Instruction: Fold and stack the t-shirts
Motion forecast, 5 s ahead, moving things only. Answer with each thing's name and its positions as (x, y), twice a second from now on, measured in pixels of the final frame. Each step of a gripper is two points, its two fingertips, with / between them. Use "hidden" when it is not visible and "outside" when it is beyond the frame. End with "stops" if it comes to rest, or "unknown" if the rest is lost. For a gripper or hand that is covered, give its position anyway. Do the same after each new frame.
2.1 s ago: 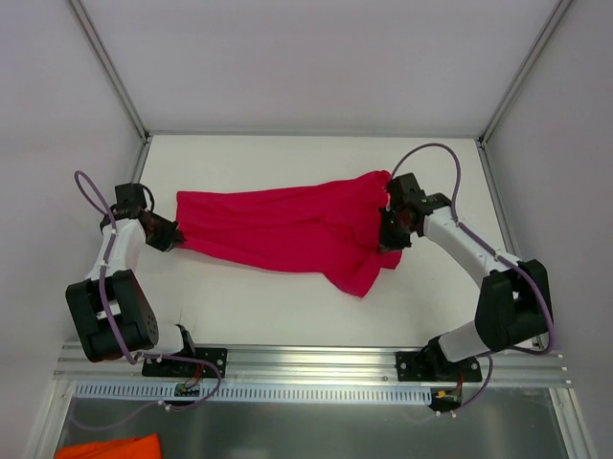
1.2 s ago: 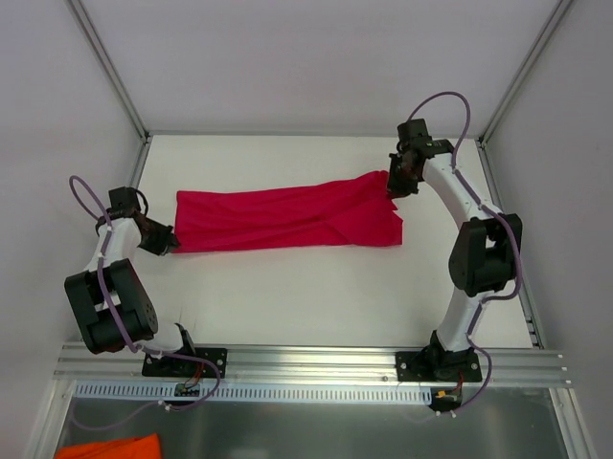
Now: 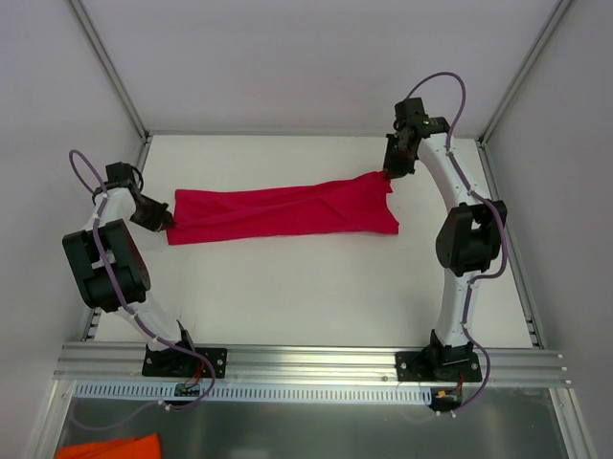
robot's left gripper: (173, 225)/(173, 225) (174, 224)/(174, 224) (173, 218)/(174, 217) (166, 221)/(179, 198) (170, 211)/(179, 197) (178, 223)/(185, 210) (182, 220)/(183, 217) (180, 211)/(180, 210) (173, 214)/(183, 196) (179, 213)/(187, 198) (182, 221)/(189, 207)

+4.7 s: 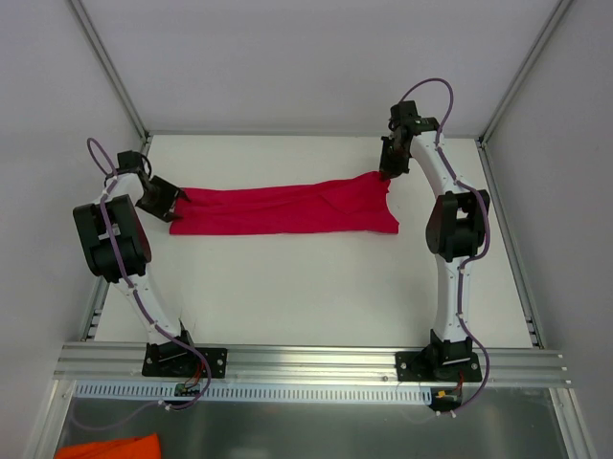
robot's left gripper: (181, 216)/(189, 202) (181, 220)/(188, 208) (181, 216)/(183, 213) (179, 213)/(180, 213) (178, 202)/(179, 202) (181, 202)/(182, 202) (175, 207)/(190, 184) (175, 205)/(191, 181) (178, 190)/(194, 166) (211, 200)/(226, 177) (216, 200)/(232, 178)
robot's right gripper: (383, 180)/(383, 180) (383, 181)/(383, 181) (383, 185)/(383, 185) (383, 187)/(383, 187) (383, 190)/(383, 190) (381, 177)/(381, 177) (374, 169)/(394, 171) (374, 176)/(392, 177) (371, 191)/(388, 192) (365, 197)/(380, 198) (347, 218)/(361, 220)

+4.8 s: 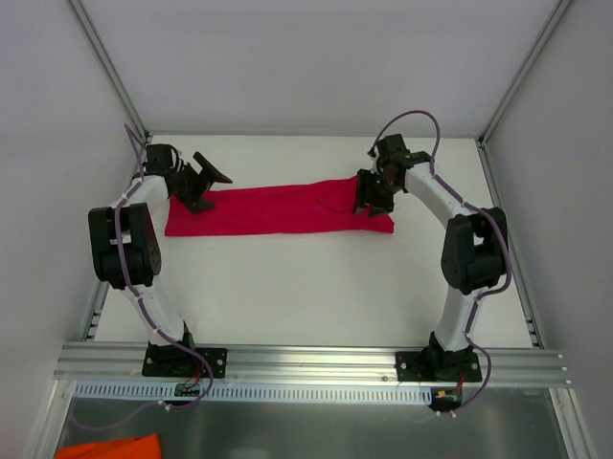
robot's left gripper: (215, 204)/(231, 181) (217, 206)/(233, 183) (218, 188)/(234, 167) (263, 180)/(267, 177) (262, 204)/(262, 204) (249, 204)/(250, 204) (222, 209)/(222, 209) (213, 217)/(214, 217) (215, 222)/(215, 221) (220, 235)/(220, 234) (226, 248)/(227, 247)
robot's right gripper: (353, 214)/(368, 216) (348, 230)/(363, 232) (349, 226)/(364, 228) (344, 205)/(348, 206) (347, 232)/(347, 232) (343, 214)/(343, 214) (341, 199)/(341, 199) (348, 219)/(348, 219) (350, 217)/(350, 217) (347, 201)/(347, 201) (347, 203)/(347, 203)

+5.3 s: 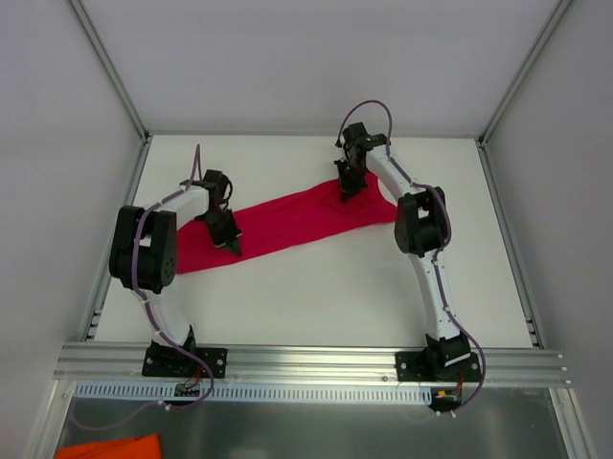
red t-shirt: (288, 221) (288, 222) (288, 224) (288, 226) (289, 228) (295, 232) (302, 233) (302, 234) (301, 236) (303, 245) (302, 250)
robot's left gripper: (240, 254)/(240, 254) (252, 249)/(253, 249) (225, 224)/(226, 224) (218, 247)/(219, 247) (222, 250)/(223, 250) (240, 257)/(240, 257) (250, 258)/(250, 258) (254, 257)/(255, 257) (256, 259)/(257, 259) (267, 274)/(267, 274) (292, 278)/(293, 279)
robot's right gripper: (343, 201)/(343, 201) (338, 201)/(338, 201) (345, 210)/(345, 210) (348, 210)/(348, 210) (343, 204)/(343, 204) (340, 199)/(340, 199) (382, 191)/(382, 191) (382, 226)/(382, 226) (387, 238)/(387, 238) (377, 223)/(377, 223) (360, 209)/(360, 209)

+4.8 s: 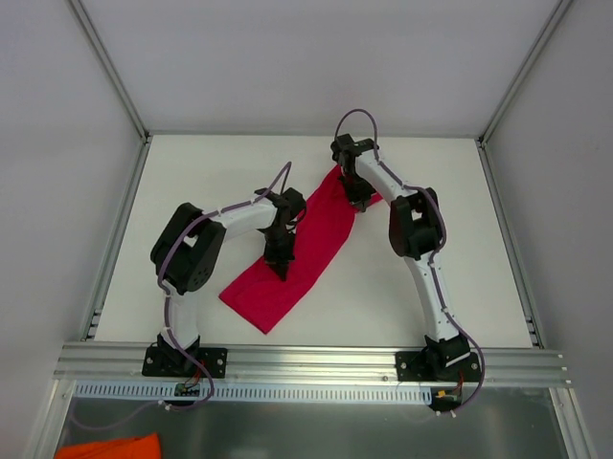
red t-shirt: (303, 250) (302, 250) (299, 249) (304, 252) (313, 253) (324, 252) (323, 250) (320, 247) (320, 247) (320, 247) (313, 245)
robot's left gripper: (285, 279)/(285, 279) (309, 279)/(309, 279) (265, 257)/(266, 257) (272, 269)/(273, 269) (293, 281)/(294, 281) (316, 280)/(316, 280) (316, 278)/(317, 278) (276, 236)/(276, 236) (313, 187)/(314, 187) (317, 208)/(317, 208) (296, 199)/(296, 199)
robot's right gripper: (363, 210)/(363, 210) (354, 209)/(354, 209) (353, 211)/(353, 211) (353, 208)/(353, 208) (343, 207)/(343, 207) (336, 202)/(336, 202) (344, 200)/(344, 200) (394, 150)/(394, 150) (373, 262)/(378, 260) (342, 302)/(363, 296) (346, 313)/(368, 306)

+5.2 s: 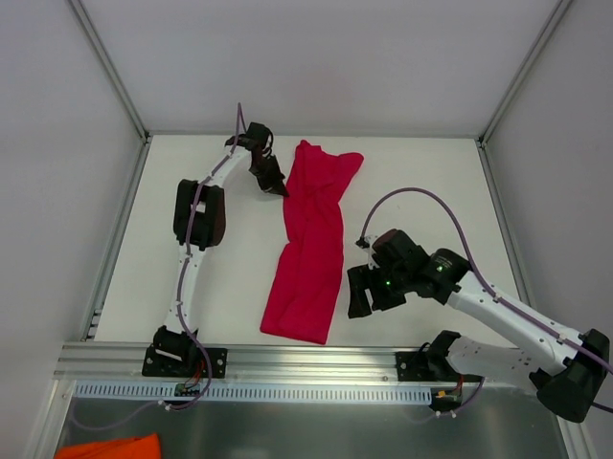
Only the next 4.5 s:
robot's left gripper: (288, 196)/(288, 195) (279, 191)/(280, 191) (272, 258)/(273, 257) (279, 285)/(280, 285) (260, 289)/(277, 282) (265, 302)/(275, 298) (270, 315)/(271, 315) (262, 314)/(289, 303) (260, 299)/(286, 289) (253, 315)/(276, 304)
robot's right gripper: (350, 315)/(372, 307) (345, 315)/(366, 306) (342, 308)/(364, 299) (340, 305)/(362, 295) (343, 289)/(365, 278) (370, 273)/(398, 264) (394, 271)/(424, 260) (373, 291)/(399, 280) (361, 325)/(383, 318) (337, 342)/(359, 335)

